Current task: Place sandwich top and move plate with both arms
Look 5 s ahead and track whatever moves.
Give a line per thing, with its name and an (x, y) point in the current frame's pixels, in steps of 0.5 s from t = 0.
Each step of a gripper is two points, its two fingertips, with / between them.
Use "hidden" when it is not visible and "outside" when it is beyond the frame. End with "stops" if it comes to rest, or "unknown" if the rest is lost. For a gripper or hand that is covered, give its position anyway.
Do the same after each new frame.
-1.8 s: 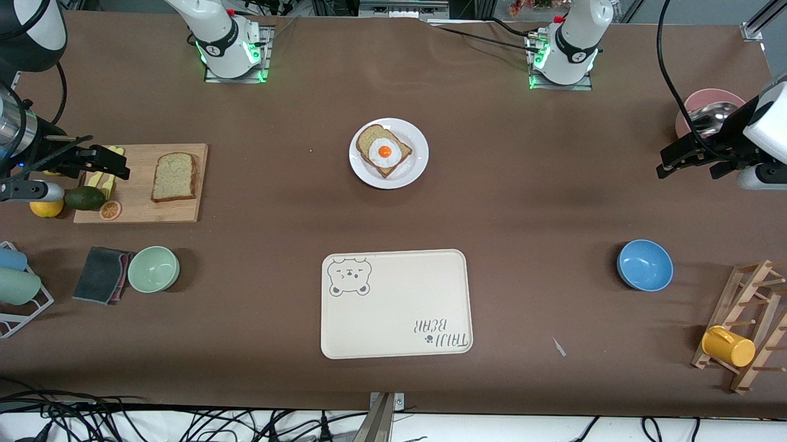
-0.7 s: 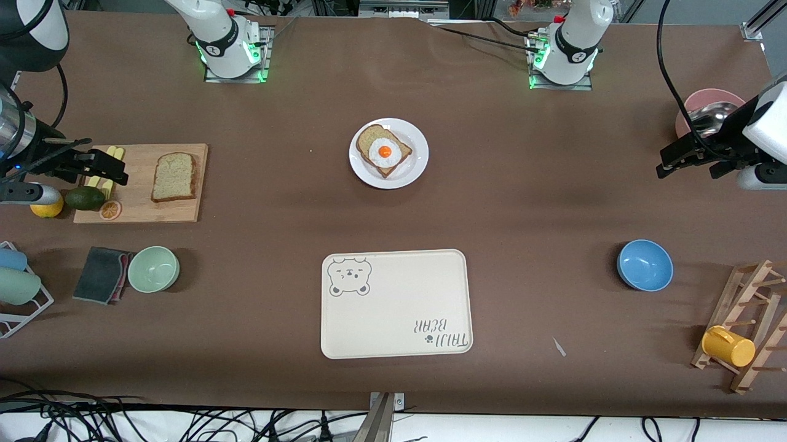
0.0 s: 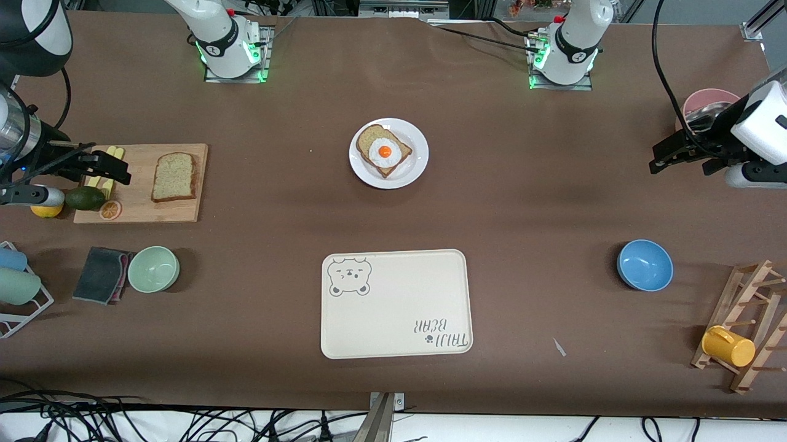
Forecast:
robot's right gripper: (83, 177)/(128, 180) (104, 175)/(146, 177) (151, 176)/(186, 178) (169, 177)/(201, 177) (181, 185)/(207, 185) (183, 189)/(206, 188) (181, 188)/(202, 188) (182, 187)/(202, 187) (182, 187)/(199, 186) (183, 187)/(193, 187) (184, 183)/(186, 183)

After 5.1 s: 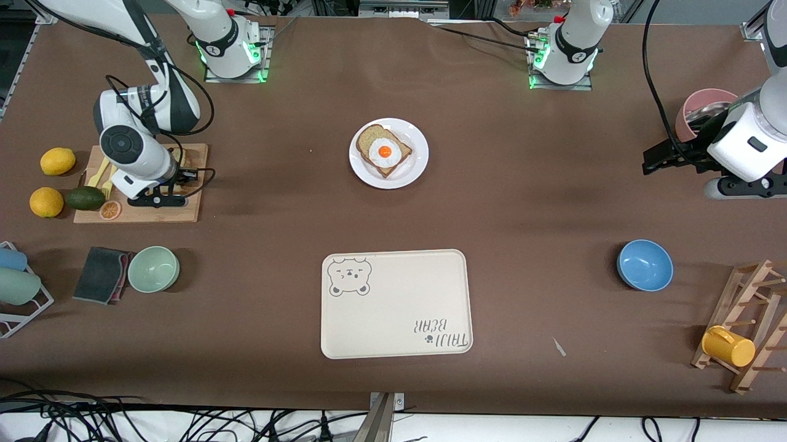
plain bread slice: (167, 177) (227, 166) (286, 155) (344, 147) (374, 150) (379, 152) stops
robot's right gripper: (179, 182)/(182, 182) (179, 180)/(181, 180) (265, 168)/(267, 167) (356, 147)/(359, 147) (388, 152)/(390, 152) (388, 150)/(390, 150) (390, 156)/(392, 156) (392, 156)/(395, 157) (382, 161)/(407, 164) (339, 180)/(375, 187) (262, 208)/(301, 211)

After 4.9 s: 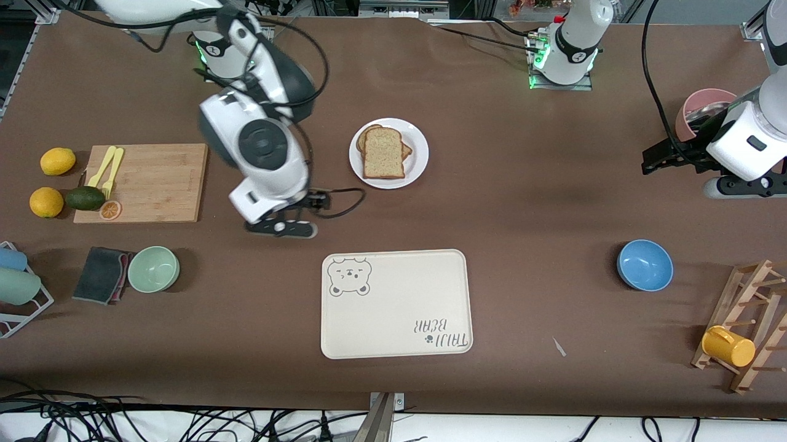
robot's left gripper: (645, 169)/(694, 168) (646, 169)/(695, 168) (635, 172)/(681, 171) (590, 176)/(631, 175) (532, 179)/(566, 176) (484, 172)/(513, 169) (456, 166)/(478, 169) (434, 163)/(454, 169) (425, 157)/(443, 165) (410, 151)/(427, 159) (410, 154)/(422, 158)
robot's right gripper: (278, 203)/(317, 207) (225, 218)/(264, 222) (216, 213)/(255, 216) (169, 213)/(210, 213) (127, 205)/(166, 209) (117, 198)/(157, 202) (98, 194)/(139, 199) (99, 189)/(142, 192) (109, 186)/(152, 188) stops

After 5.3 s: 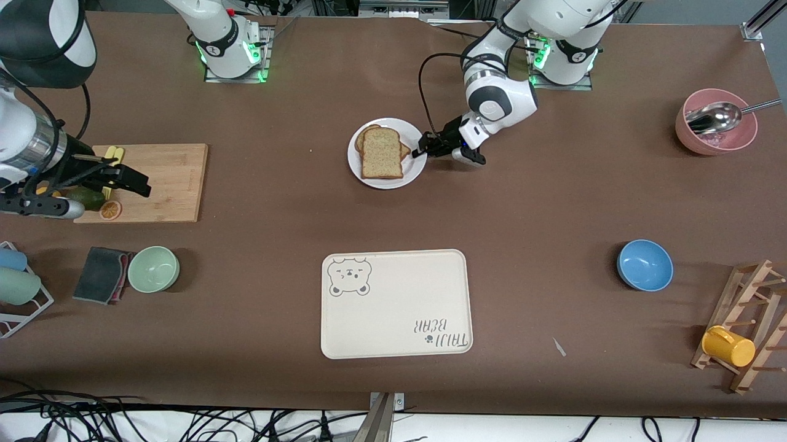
plain bread slice: (382, 153) (381, 160) (381, 171) (381, 201) (387, 237) (399, 285) (407, 309) (404, 315) stops
white plate: (387, 153) (385, 156) (385, 166) (387, 197) (390, 231) (398, 276) (406, 301) stops
bread slice with fried egg: (382, 150) (380, 152) (379, 162) (380, 193) (381, 227) (388, 273) (396, 298) (393, 304) stops
robot's left gripper: (413, 156)/(418, 158) (413, 156)/(414, 157) (412, 165)/(414, 165) (417, 193)/(417, 193) (420, 221)/(421, 222) (431, 268)/(432, 268) (440, 290)/(441, 290) (432, 293)/(432, 293) (428, 290)/(429, 290) (427, 289)/(429, 289) (429, 293)/(440, 293)
robot's right gripper: (104, 188)/(146, 192) (101, 187)/(144, 190) (96, 184)/(141, 185) (97, 181)/(142, 182) (100, 182)/(147, 182) (105, 183)/(152, 183) (105, 183)/(152, 183) (99, 183)/(146, 182) (90, 182)/(138, 182) (84, 174)/(132, 175) (77, 174)/(125, 175)

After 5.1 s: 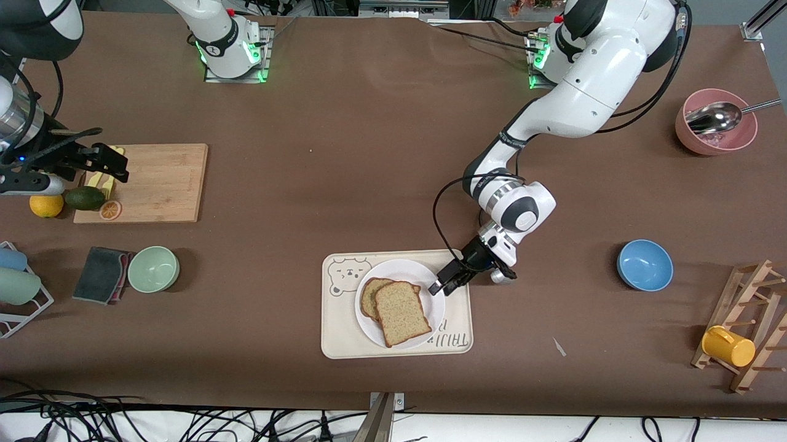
robot's left gripper: (430, 294)/(442, 294) (436, 290)/(452, 287) (435, 281)/(454, 276) (437, 280)/(456, 275) (445, 288)/(464, 282) (456, 307)/(472, 298) (472, 324)/(486, 315) (490, 318)/(506, 310) (505, 296)/(527, 291) (540, 280)/(569, 275) (570, 248)/(604, 243)
robot's right gripper: (77, 176)/(125, 177) (84, 179)/(131, 181) (83, 171)/(129, 174) (83, 170)/(130, 172) (85, 167)/(131, 170) (85, 167)/(131, 170) (86, 165)/(132, 167) stops

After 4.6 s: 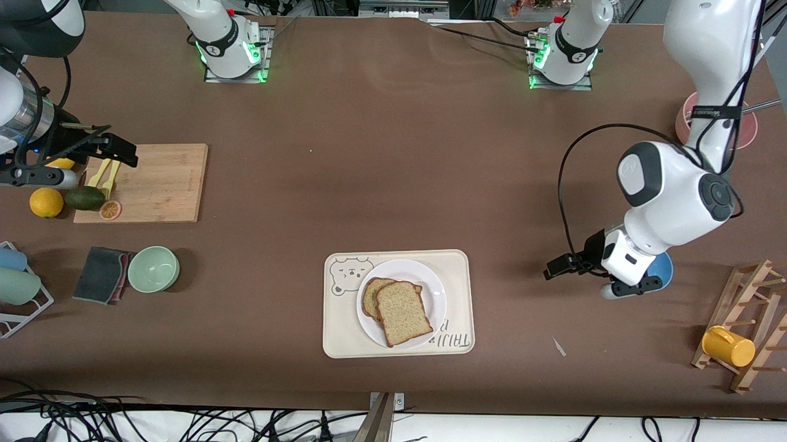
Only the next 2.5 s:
robot's left gripper: (545, 276)/(575, 272) (574, 242)/(608, 236) (596, 221)/(633, 214) (628, 221)/(668, 211) (639, 221)/(680, 210) (648, 220)/(689, 208)

